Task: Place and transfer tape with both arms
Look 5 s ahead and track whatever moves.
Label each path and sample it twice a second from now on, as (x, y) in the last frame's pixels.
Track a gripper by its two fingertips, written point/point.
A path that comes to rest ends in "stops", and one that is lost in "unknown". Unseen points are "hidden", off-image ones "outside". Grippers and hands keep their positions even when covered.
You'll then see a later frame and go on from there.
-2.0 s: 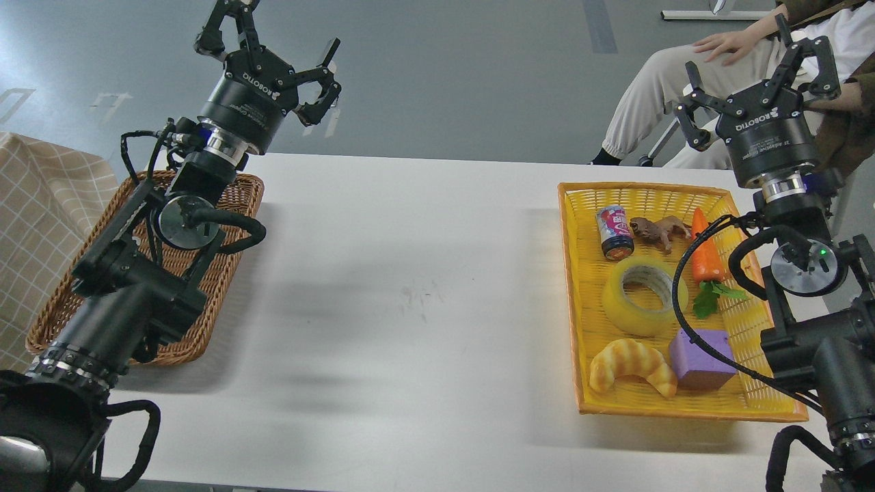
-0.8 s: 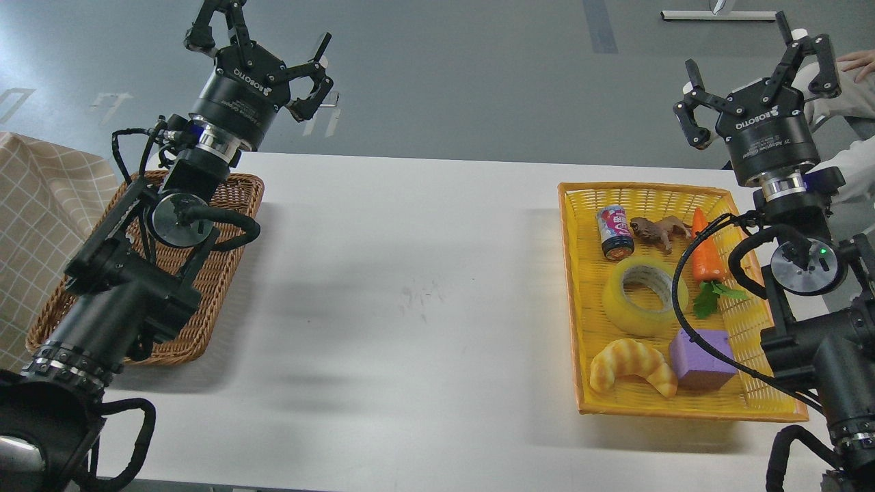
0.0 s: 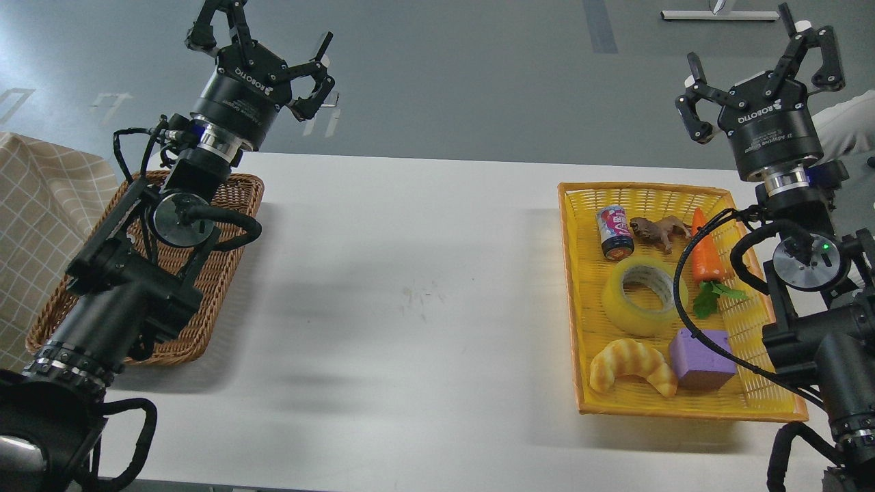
robot's left gripper: outside/(322, 31) outside/(322, 31) outside/(318, 28) outside/(318, 27) outside/(317, 21) outside/(313, 13) stops
robot's right gripper: (781, 8)/(697, 53) (782, 8)/(698, 53) (753, 16)/(681, 70) (709, 20)/(681, 85) (676, 92)/(703, 127) (691, 143)/(737, 154) (673, 216)/(721, 219) (658, 261)/(705, 257) (652, 267)/(699, 260) (649, 279)/(688, 272) (662, 287)/(669, 286)

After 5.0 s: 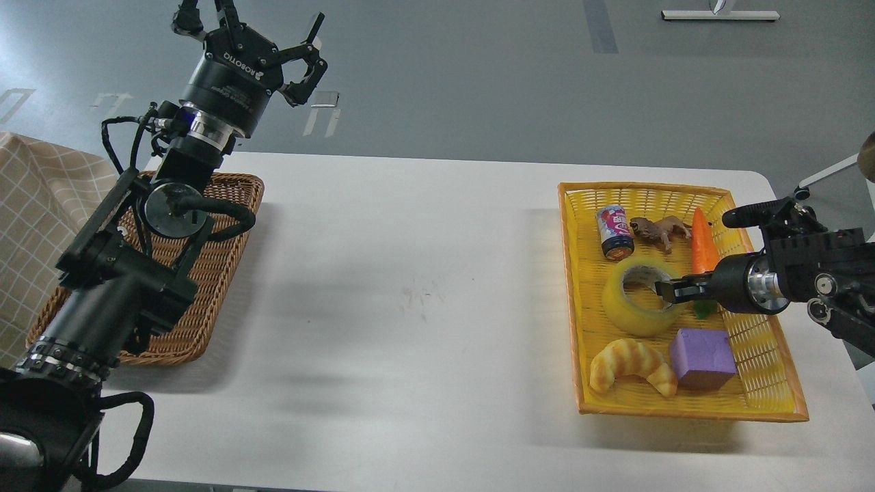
yellow tape roll: (643, 297) (640, 266) (592, 199) (496, 214) (435, 258) (440, 270) (445, 274) (442, 284) (446, 291) stops
robot's right gripper: (663, 287)/(668, 286) (662, 255)/(662, 255) (640, 165)/(640, 165) (508, 191)/(508, 191) (445, 238)/(445, 238) (457, 248)/(457, 248) (463, 252)/(463, 252) (460, 262)/(460, 262) (464, 271)/(464, 271) (464, 279)/(471, 274) (446, 286)/(486, 258)

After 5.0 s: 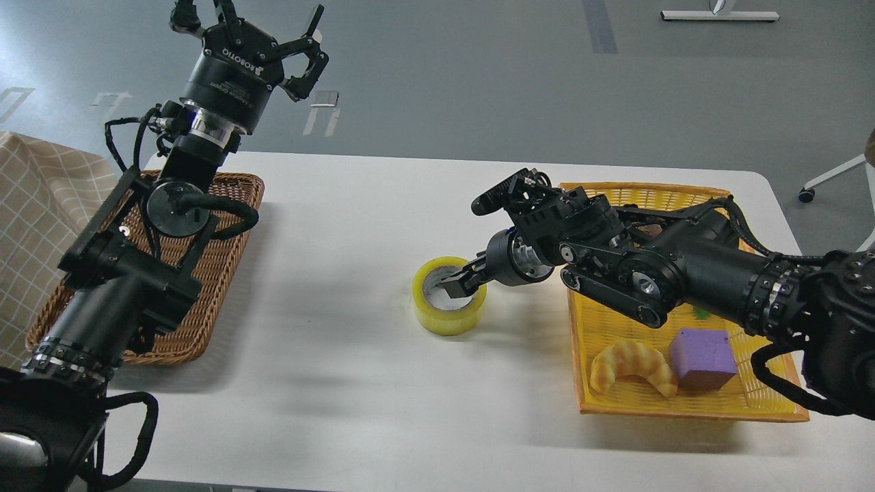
robot's left gripper: outside/(313, 5) outside/(313, 5) outside/(310, 8) outside/(301, 9) outside/(293, 11) outside/(288, 13) outside/(306, 38) outside/(341, 64) (374, 81)/(350, 113) (417, 177)/(374, 166) (450, 245)/(408, 214)
robot's right gripper: (445, 285)/(485, 257) (405, 244)/(447, 212) (475, 92)/(525, 74) outside outside outside outside outside/(737, 25) outside/(764, 33) outside/(785, 54) outside/(788, 62)

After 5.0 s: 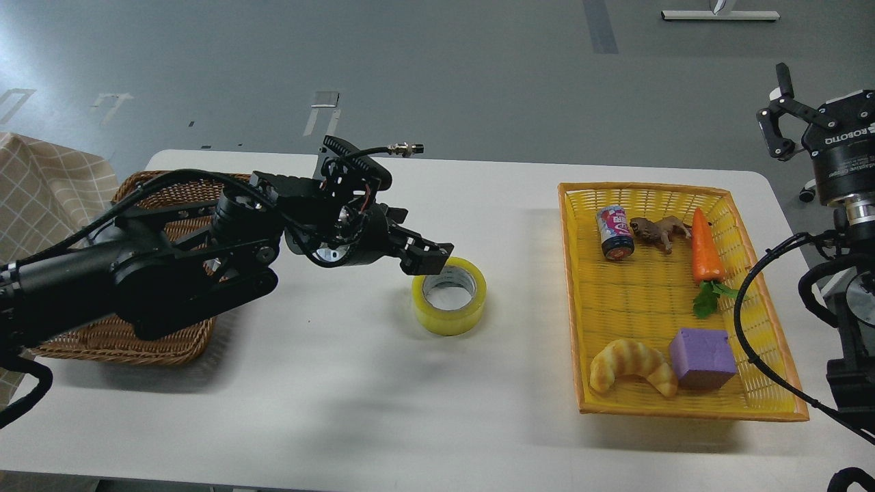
yellow tape roll: (450, 295) (450, 295) (450, 295) (451, 295) (445, 288) (362, 228) (279, 168) (201, 181) (152, 249) (152, 273) (156, 275)
robot's left gripper: (450, 247)/(408, 215) (467, 261)/(427, 233) (462, 277)/(425, 251) (440, 276)/(440, 275) (440, 263)/(440, 263) (390, 170)/(390, 170) (258, 120)/(258, 120) (167, 156)/(167, 156) (120, 237)/(120, 237) (124, 257)/(124, 257) (142, 250)/(98, 247)

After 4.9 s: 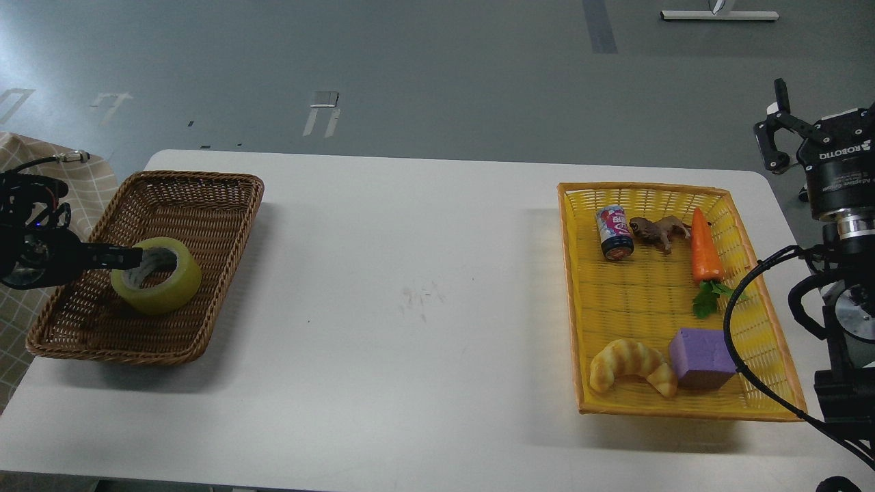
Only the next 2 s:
robot's left gripper: (143, 253)/(100, 250) (157, 85)/(115, 108) outside outside outside
robot's right gripper: outside/(785, 79) outside/(785, 77) outside/(804, 49) outside outside

